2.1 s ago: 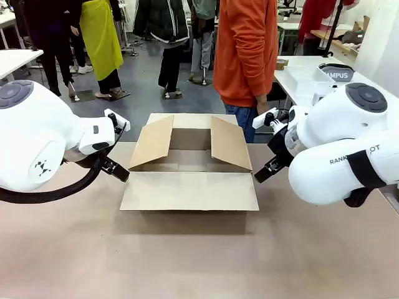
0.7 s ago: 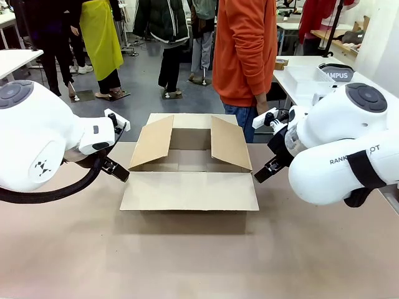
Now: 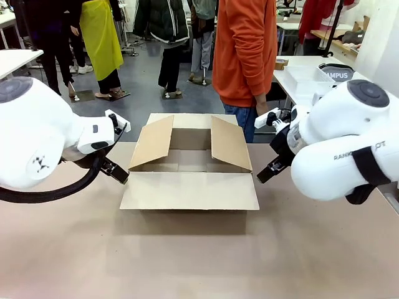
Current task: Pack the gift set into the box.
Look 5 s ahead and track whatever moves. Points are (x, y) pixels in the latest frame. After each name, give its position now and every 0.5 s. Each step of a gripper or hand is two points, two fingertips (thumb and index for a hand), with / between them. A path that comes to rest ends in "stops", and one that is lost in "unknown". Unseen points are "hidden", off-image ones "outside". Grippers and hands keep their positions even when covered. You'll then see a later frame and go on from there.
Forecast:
white digital clock: (328, 100) (328, 100) (328, 100) (328, 100) (325, 94) (314, 70) hidden hidden hidden hidden hidden
hand on the left: (267, 117)/(261, 123) (268, 116)/(260, 123) (295, 100)/(293, 103) (331, 82)/(339, 81) (332, 92)/(343, 92) (322, 68)/(330, 67) (312, 78)/(320, 80) outside outside (331, 70)/(338, 71) (309, 77)/(316, 78)
robot's left gripper: (124, 181)/(103, 167) (90, 163)/(68, 155) outside outside outside (23, 107)/(19, 130) (125, 104)/(102, 114) (156, 113)/(129, 116) (157, 108)/(129, 109) (178, 118)/(150, 108) (184, 134)/(158, 127)
robot's right gripper: (281, 164)/(260, 179) (304, 158)/(281, 164) (384, 139)/(375, 116) outside outside (365, 129)/(349, 107) (283, 124)/(258, 118) (278, 141)/(254, 142) stops

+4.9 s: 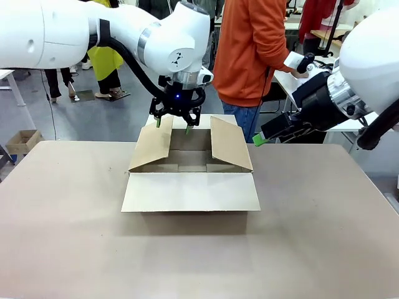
hand on the left: (309, 77)/(316, 78) (309, 77)/(317, 78) outside outside outside (308, 77)/(315, 78) outside outside (330, 72)/(339, 71) outside outside
robot's left gripper: (186, 133)/(160, 126) (173, 143)/(147, 133) (159, 138)/(134, 126) (148, 121)/(120, 111) (125, 125)/(96, 121) (113, 143)/(85, 147) stops
robot's right gripper: (280, 141)/(256, 142) (280, 141)/(256, 142) (280, 141)/(256, 142) (280, 141)/(256, 142) (280, 141)/(256, 142) (280, 141)/(256, 142) (280, 141)/(256, 142) (252, 125)/(222, 130) (237, 131)/(208, 136) (226, 140)/(198, 144) (236, 141)/(208, 147)

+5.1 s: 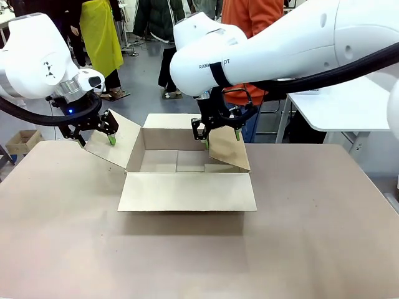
white plastic basket: (308, 81) (307, 80) (306, 80) (296, 78) (284, 78) (270, 91) (261, 101) (248, 91) (208, 90) (187, 137) (186, 153)
gray CAMPUS pencil case: hidden hidden hidden hidden (287, 73) (272, 87) (264, 96) (254, 87) (217, 85) (197, 131) (197, 151)
white digital clock: hidden hidden hidden hidden (271, 82) (254, 93) (242, 101) (224, 90) (179, 85) (154, 132) (155, 151)
white marker pen: hidden hidden hidden hidden hidden hidden hidden hidden hidden (175, 143) (174, 162)
black pen: hidden hidden hidden hidden hidden hidden hidden hidden hidden (166, 141) (167, 162)
hand on the left: outside outside (314, 85)/(311, 94) (297, 79)/(297, 89) (275, 74)/(278, 86) (247, 83)/(252, 95) (234, 90)/(238, 102) (216, 79)/(216, 91) (173, 72)/(166, 81) (146, 117)/(138, 124) (155, 133)/(138, 148)
hand on the right: outside outside outside outside (287, 64)/(299, 67) (279, 74)/(289, 79) (276, 81)/(287, 86) (272, 73)/(281, 81) (251, 75)/(253, 87) (231, 118)/(238, 128) (220, 126)/(237, 146)
robot's right gripper: (238, 140)/(210, 147) (246, 125)/(218, 132) (280, 116)/(250, 120) (298, 139)/(270, 135) stops

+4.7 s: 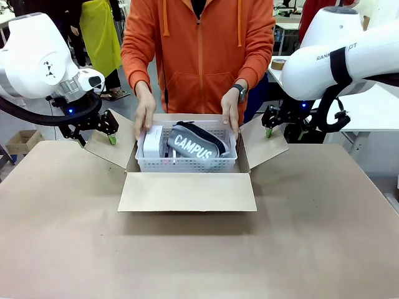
cardboard box: (188, 163) (188, 163) (188, 163) (188, 163) (188, 163) (188, 163) (188, 165) (188, 166) (188, 164) (188, 171) (188, 178)
white plastic basket: (186, 147) (186, 158) (186, 158) (186, 158) (186, 158) (186, 158) (186, 158) (186, 158) hidden hidden hidden
gray CAMPUS pencil case: (198, 143) (196, 157) (196, 157) (196, 157) (196, 157) (196, 157) (196, 157) (196, 157) hidden hidden hidden
white digital clock: (153, 143) (155, 157) (155, 157) (155, 157) (155, 157) (155, 157) hidden hidden hidden hidden hidden
white marker pen: (174, 155) (175, 167) (175, 167) (175, 167) (175, 167) (175, 167) (175, 167) (175, 167) hidden hidden hidden
black pen: (166, 154) (167, 166) (167, 166) (167, 166) (167, 166) (167, 166) hidden hidden hidden hidden hidden
hand on the left: (148, 127)/(137, 139) (160, 136)/(138, 154) (181, 113)/(171, 120) (162, 121)/(156, 128) (162, 124)/(156, 131) (132, 115)/(124, 118) (138, 136)/(123, 144) (140, 156)/(123, 166) (141, 158)/(132, 173) (160, 147)/(146, 166) (171, 136)/(147, 149)
hand on the right: (225, 123)/(236, 137) (217, 128)/(237, 151) (235, 116)/(239, 125) (241, 113)/(244, 120) (245, 140)/(251, 144) (256, 122)/(254, 127) (240, 123)/(247, 135) (224, 125)/(237, 139) (206, 131)/(216, 135) (201, 143)/(214, 150) (216, 153)/(231, 168)
robot's left gripper: (113, 143)/(85, 145) (113, 143)/(85, 145) (114, 142)/(87, 145) (60, 114)/(53, 136) (15, 124)/(26, 154) (17, 118)/(26, 148) stops
robot's right gripper: (297, 138)/(269, 135) (297, 138)/(269, 135) (296, 138)/(268, 134) (331, 126)/(317, 104) (367, 151)/(368, 121) (362, 143)/(364, 112) stops

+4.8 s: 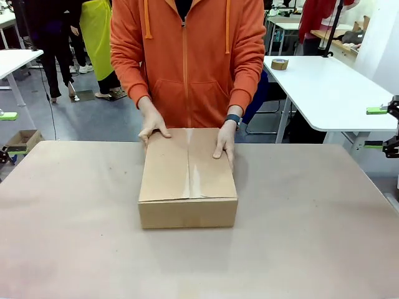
hand on the left: (170, 136)/(147, 149) (171, 136)/(147, 149) (172, 136)/(148, 148) (172, 136)/(148, 148) (173, 136)/(148, 148) (173, 136)/(148, 148) (173, 136)/(148, 148) (173, 136)/(148, 148) (173, 136)/(148, 148) (173, 136)/(148, 148) (173, 133)/(157, 141)
hand on the right: (216, 156)/(232, 171) (215, 147)/(230, 163) (214, 138)/(228, 155) (214, 138)/(228, 155) (214, 138)/(228, 155) (214, 138)/(228, 155) (214, 138)/(228, 155) (214, 138)/(228, 155) (214, 138)/(228, 155) (214, 138)/(228, 155) (217, 135)/(227, 146)
robot's left gripper: (17, 119)/(25, 149) (17, 119)/(25, 149) (25, 116)/(33, 145) (127, 115)/(125, 125) (148, 129)/(145, 135) (182, 129)/(175, 115) (172, 147)/(173, 129) (158, 158)/(162, 143) (162, 164)/(163, 147) (161, 168)/(161, 151) (161, 167)/(161, 150)
robot's right gripper: (364, 143)/(365, 112) (364, 143)/(365, 112) (348, 140)/(345, 112) (256, 134)/(241, 128) (242, 142)/(229, 141) (206, 141)/(208, 157) (200, 134)/(206, 153) (203, 140)/(206, 156) (207, 148)/(208, 162) stops

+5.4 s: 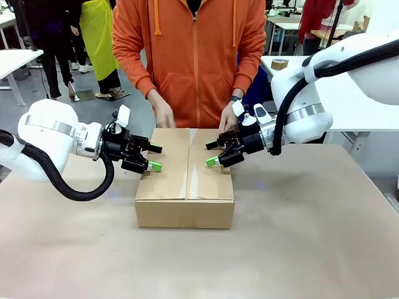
brown tape roll: (279, 64) (279, 64) (281, 63) (272, 59) (236, 62) (207, 76) (207, 87) (198, 97) (193, 107) (191, 110) (192, 113)
hand on the left: (174, 129)/(166, 134) (198, 130)/(192, 137) (224, 122)/(219, 130) (247, 85)/(244, 95) (238, 58)/(238, 67) (193, 75)/(195, 82) (189, 84)/(187, 92) (192, 130)/(184, 138) (191, 217)/(183, 223) (199, 211)/(191, 217) (213, 191)/(198, 224)
hand on the right: (221, 131)/(226, 136) (242, 110)/(248, 114) (267, 74)/(274, 73) (271, 57)/(275, 60) (239, 58)/(240, 66) (205, 65)/(210, 73) (204, 71)/(211, 85) (200, 86)/(206, 98) (193, 102)/(200, 112) (191, 105)/(199, 115) (192, 108)/(200, 117)

